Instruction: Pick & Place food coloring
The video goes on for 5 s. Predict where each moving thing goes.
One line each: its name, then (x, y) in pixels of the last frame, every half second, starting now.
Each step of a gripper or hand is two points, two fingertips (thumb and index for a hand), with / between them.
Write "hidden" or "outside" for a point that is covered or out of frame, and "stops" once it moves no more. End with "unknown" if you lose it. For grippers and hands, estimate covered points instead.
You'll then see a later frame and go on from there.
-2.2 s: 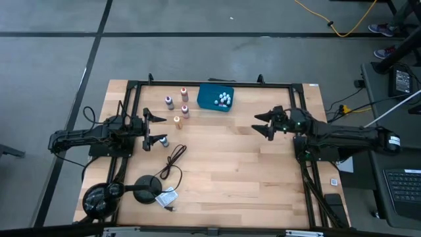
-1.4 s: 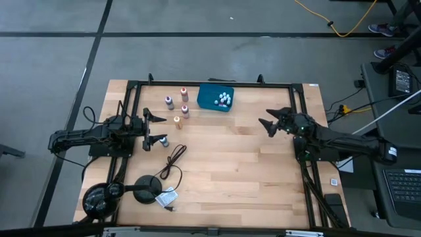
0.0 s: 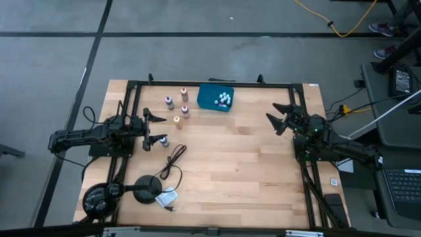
robot's left gripper: (167, 120)/(168, 135) (167, 120)/(168, 135) (167, 119)/(167, 134) (157, 102)/(163, 113) (160, 75)/(175, 85) (176, 76)/(190, 83) (177, 82)/(189, 90) (179, 88)/(190, 96) (181, 89)/(188, 93) (183, 90)/(187, 93) (189, 83)/(193, 86)

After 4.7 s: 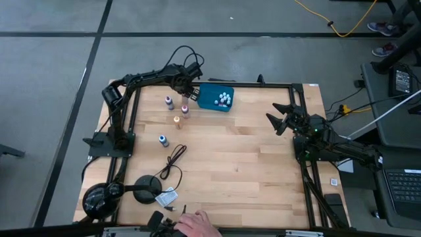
red food coloring bottle: (185, 95) (195, 89) (207, 84) hidden (212, 92) stops
human hand on the right: (182, 236)/(174, 226) (189, 236)/(182, 229) (199, 236)/(195, 231) (208, 236)/(204, 232) (206, 236)/(200, 227) outside outside outside outside outside outside
robot's left gripper: (184, 91)/(188, 94) (192, 76)/(196, 78) (206, 79)/(209, 82) (212, 85)/(215, 89) (213, 87)/(217, 92) (213, 86)/(220, 93) (198, 68)/(207, 77) (173, 87)/(184, 93) (154, 117)/(167, 120) (155, 136)/(167, 139) (159, 138)/(171, 141)

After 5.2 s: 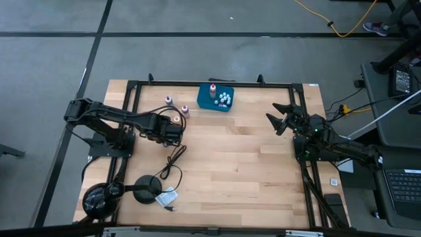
blue food coloring bottle: (164, 141) (165, 140) (175, 115) (186, 89) hidden (206, 95) (210, 100) stops
yellow food coloring bottle: (178, 122) (178, 122) (180, 122) (185, 120) (192, 120) stops
robot's left gripper: (161, 138)/(169, 140) (163, 136)/(168, 138) (171, 111)/(175, 113) (189, 84)/(192, 88) (197, 82)/(200, 85) (206, 92)/(209, 96) (211, 97)/(213, 101) (210, 97)/(213, 102) (208, 90)/(214, 98) (192, 78)/(202, 87) (172, 86)/(184, 92)

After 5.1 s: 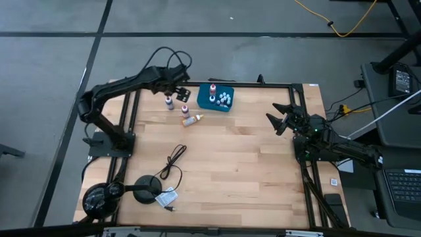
purple food coloring bottle: (170, 103) (170, 103) (170, 103) (170, 103) (172, 103) (179, 86) (193, 80) (203, 87) (204, 91) stops
human hand on the left: outside outside outside outside outside outside (157, 236)/(147, 232) (168, 235)/(157, 229) (176, 234)/(164, 228) (176, 234)/(163, 228) outside
robot's left gripper: (168, 88)/(180, 94) (163, 95)/(175, 99) (165, 97)/(176, 101) (166, 98)/(174, 102) (169, 100)/(173, 102) (173, 81)/(177, 83) (194, 72)/(198, 75) (203, 84)/(206, 86) (204, 88)/(208, 91) (204, 85)/(210, 90) (201, 83)/(211, 93)

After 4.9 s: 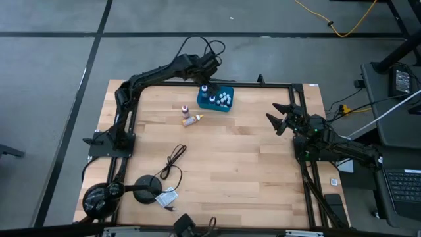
pink food coloring bottle: (185, 112) (185, 112) (185, 112) (185, 112) (185, 112) (190, 101) (196, 93) (204, 96) stops
robot's left gripper: (203, 81)/(212, 90) (186, 96)/(195, 107) (182, 104)/(190, 115) (184, 107)/(190, 116) (185, 109)/(188, 114) (183, 99)/(186, 103) (196, 86)/(199, 90) (202, 93)/(205, 97) (206, 91)/(209, 95) stops

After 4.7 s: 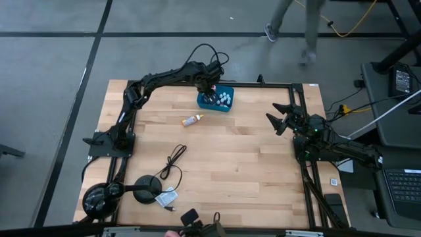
yellow food coloring bottle: (192, 120) (192, 120) (192, 120) (192, 120) (192, 120) (192, 120) (192, 120) (192, 120) (191, 121) (191, 113) (191, 103)
robot's left gripper: (206, 91)/(210, 96) (207, 83)/(210, 88) (196, 93)/(201, 101) (192, 108)/(196, 116) (196, 112)/(200, 120) (199, 111)/(203, 119) (199, 114)/(202, 122) (197, 115)/(201, 122) (196, 117)/(198, 120) (196, 106)/(199, 109) (196, 99)/(199, 102)

